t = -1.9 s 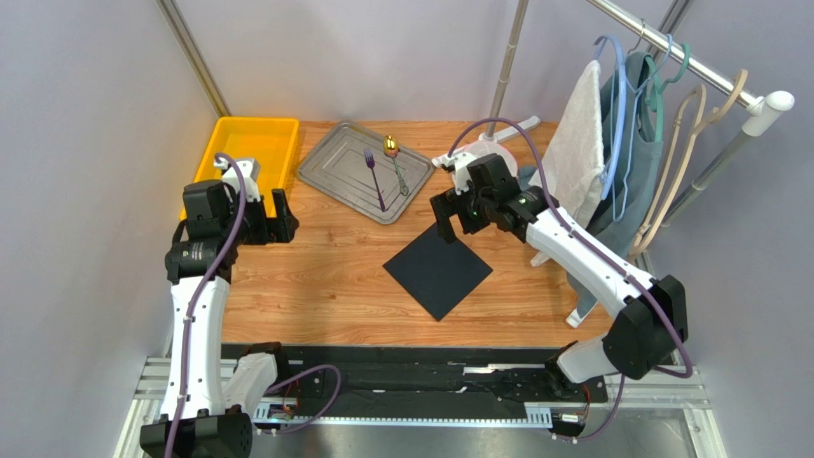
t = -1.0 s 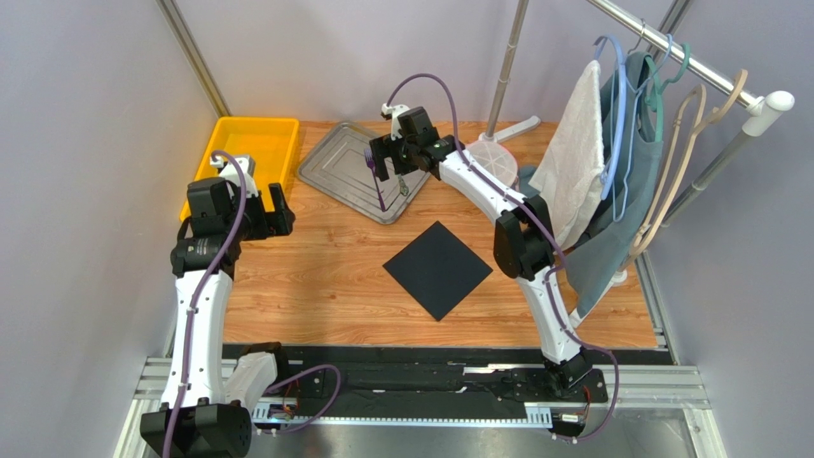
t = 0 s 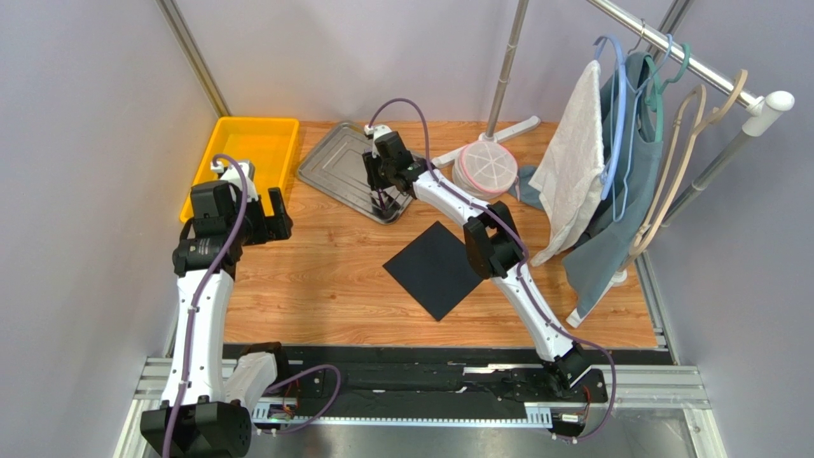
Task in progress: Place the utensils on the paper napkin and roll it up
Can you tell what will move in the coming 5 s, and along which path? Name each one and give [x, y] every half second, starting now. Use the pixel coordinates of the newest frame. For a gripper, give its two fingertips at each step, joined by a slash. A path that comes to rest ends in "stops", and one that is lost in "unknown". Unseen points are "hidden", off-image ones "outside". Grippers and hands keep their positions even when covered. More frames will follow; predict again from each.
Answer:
robot's left gripper: [254, 227]/[290, 222] [291, 202]/[319, 196] [292, 198]/[320, 192] [332, 186]/[354, 182] [358, 178]/[372, 176] [371, 171]/[381, 170] [372, 176]/[372, 176] [372, 176]/[372, 176] [371, 177]/[371, 177] [370, 181]/[370, 181] [370, 184]/[370, 184]
robot's right gripper: [372, 181]/[382, 177] [385, 172]/[394, 170] [401, 160]/[408, 159] [402, 171]/[409, 169] [406, 173]/[412, 171] [409, 174]/[415, 172] [406, 175]/[415, 173] [398, 177]/[408, 173] [395, 177]/[404, 173] [398, 186]/[403, 184] [397, 188]/[408, 183]

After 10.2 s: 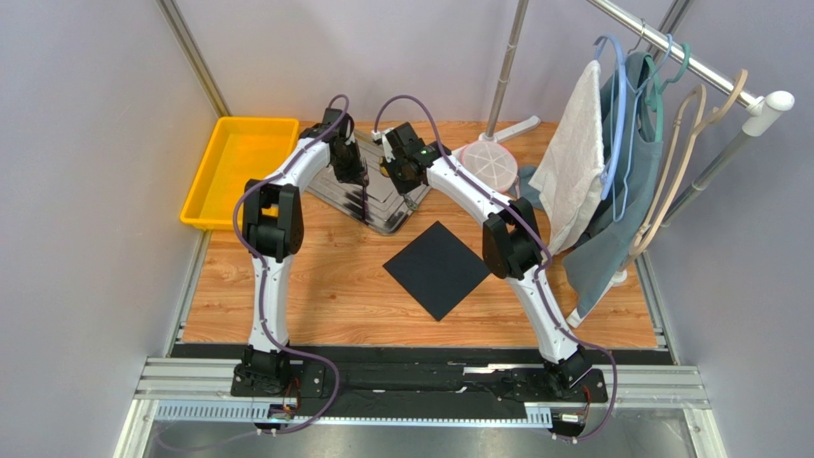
purple fork: [365, 192] [365, 192] [366, 191] [360, 182] [400, 232] [421, 251] [434, 244] [436, 250] stops
gold spoon: [396, 186] [397, 186] [396, 184] [423, 171] [469, 224] [468, 234] [467, 239] [460, 235] [455, 238] stops
robot's left gripper: [363, 183]/[363, 183] [363, 185]/[363, 185] [363, 185]/[363, 185] [361, 170]/[361, 170] [400, 222]/[400, 222] [424, 245]/[424, 245] [438, 237]/[438, 237] [438, 239]/[438, 239] [435, 241]/[435, 241] [432, 242]/[439, 241] [428, 238]/[446, 236]
robot's right gripper: [402, 190]/[403, 189] [393, 192]/[409, 183] [403, 191]/[403, 191] [420, 176]/[421, 176] [472, 238]/[472, 238] [469, 243]/[469, 243] [470, 250]/[470, 250] [462, 245]/[462, 245] [455, 249]/[455, 249] stops

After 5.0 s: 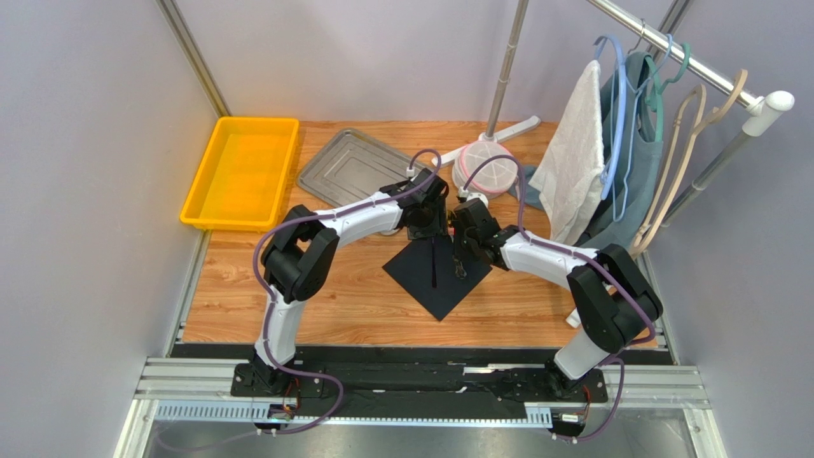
robot's left gripper: [428, 238]/[446, 236] [404, 230]/[431, 226] [387, 226]/[418, 222] [385, 230]/[416, 228] [384, 237]/[403, 243] [393, 258]/[403, 267] [407, 268]/[409, 285] [417, 315]/[410, 332] [429, 315]/[423, 327] [433, 316]/[431, 318] [435, 313]/[435, 313]
robot's right gripper: [455, 253]/[455, 253] [449, 251]/[449, 251] [441, 252]/[443, 252] [435, 253]/[444, 253] [443, 249]/[451, 247] [455, 278]/[458, 277] [451, 279]/[454, 278] [444, 272]/[446, 271] [443, 274]/[451, 272] [444, 274]/[453, 272] [450, 271]/[453, 271]

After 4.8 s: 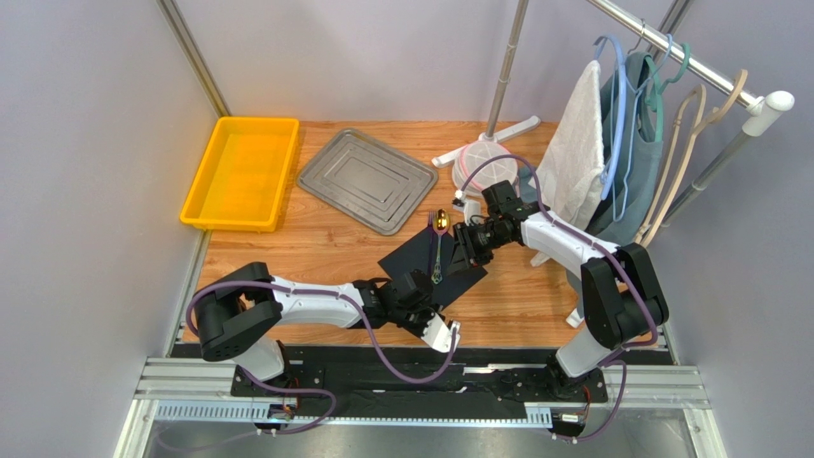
robot's left gripper: [432, 318]/[432, 318] [440, 287]/[440, 287] [439, 260]/[439, 260] [435, 261]/[435, 261] [434, 262]/[434, 262] [437, 263]/[437, 263] [438, 263]/[438, 263] [441, 259]/[441, 259] [434, 247]/[435, 254] [417, 270]/[421, 276] [429, 280]/[434, 280]

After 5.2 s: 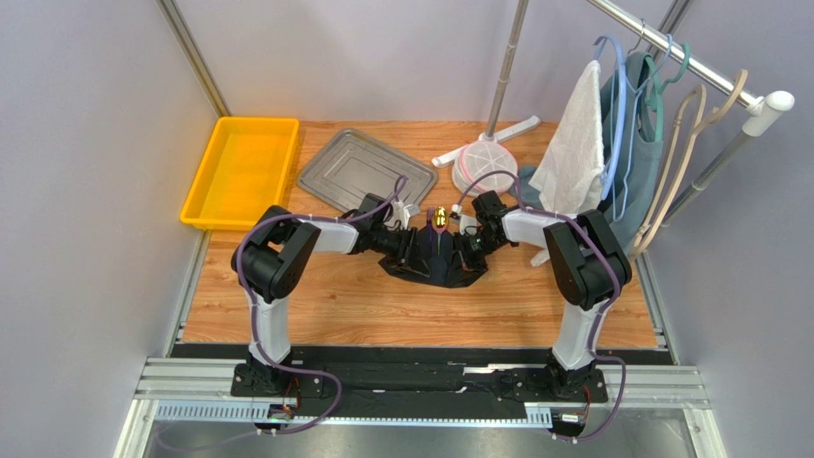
robot's left gripper: [424, 274]/[429, 273] [415, 275]/[418, 274] [413, 276]/[414, 276] [414, 276]/[414, 276] [414, 276]/[414, 276] [414, 278]/[415, 278] [414, 282]/[416, 282] [402, 278]/[404, 277] [399, 280]/[401, 279] [404, 283]/[406, 282] [395, 281]/[398, 280]

